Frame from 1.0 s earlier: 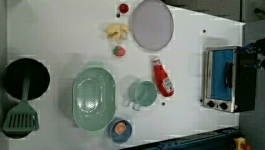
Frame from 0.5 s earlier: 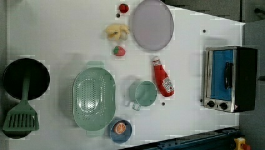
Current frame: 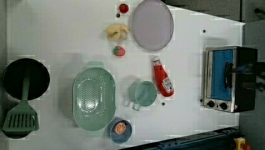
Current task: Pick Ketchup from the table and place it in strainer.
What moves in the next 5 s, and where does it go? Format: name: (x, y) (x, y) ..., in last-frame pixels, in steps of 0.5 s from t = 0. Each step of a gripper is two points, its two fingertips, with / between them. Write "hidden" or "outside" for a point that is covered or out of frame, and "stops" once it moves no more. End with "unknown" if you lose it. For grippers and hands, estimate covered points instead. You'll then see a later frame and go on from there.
red ketchup bottle: (163, 78) (163, 78) (163, 78) (163, 78) (164, 78) (166, 78) (171, 78) (192, 72) (148, 86) (106, 106) (96, 101)
black two-finger gripper: (232, 71)/(242, 85) (193, 84)/(208, 87) (182, 82)/(194, 82) (167, 83)/(179, 83) (160, 85)/(171, 85) (161, 85)/(170, 85) (166, 87)/(175, 87) (185, 83)/(197, 85) (139, 100)/(152, 103) (97, 119)/(110, 121) (89, 109)/(104, 109)

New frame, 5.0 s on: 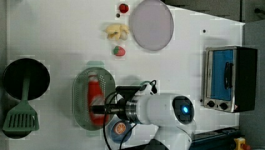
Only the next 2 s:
black two-finger gripper: (89, 109)/(104, 110) (99, 98)/(114, 101) (133, 79)/(149, 86) (197, 67)/(211, 82) (234, 69)/(244, 87)

